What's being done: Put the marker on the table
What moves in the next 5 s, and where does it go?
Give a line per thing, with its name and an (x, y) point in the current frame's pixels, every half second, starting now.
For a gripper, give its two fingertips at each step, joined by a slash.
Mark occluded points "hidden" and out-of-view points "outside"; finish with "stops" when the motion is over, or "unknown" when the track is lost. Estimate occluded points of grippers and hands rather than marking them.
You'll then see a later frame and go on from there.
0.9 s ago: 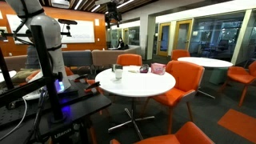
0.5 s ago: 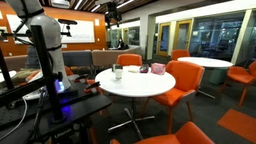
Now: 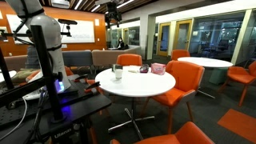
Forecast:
gripper: (118, 27)/(110, 28) (118, 39)/(110, 39) (120, 52)/(113, 52) (120, 61)/(114, 60) (119, 65)/(113, 64) (119, 66)/(114, 65) (119, 67)/(114, 66) (119, 70)/(117, 69) (120, 71)/(118, 70) stops

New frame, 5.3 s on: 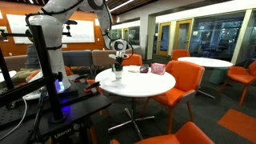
marker: (118, 73) (118, 73) (117, 70) (116, 67) (117, 66) (117, 66) (115, 70) (113, 74) (112, 77) stops
gripper: (118, 74)/(116, 72) (118, 74)/(117, 73) (117, 72)/(116, 71) (116, 66)/(115, 66) (116, 62)/(115, 62) (118, 62)/(117, 63) (117, 68)/(116, 69) (114, 72)/(113, 72) (114, 72)/(110, 74) (114, 70)/(108, 70) (114, 65)/(108, 65)

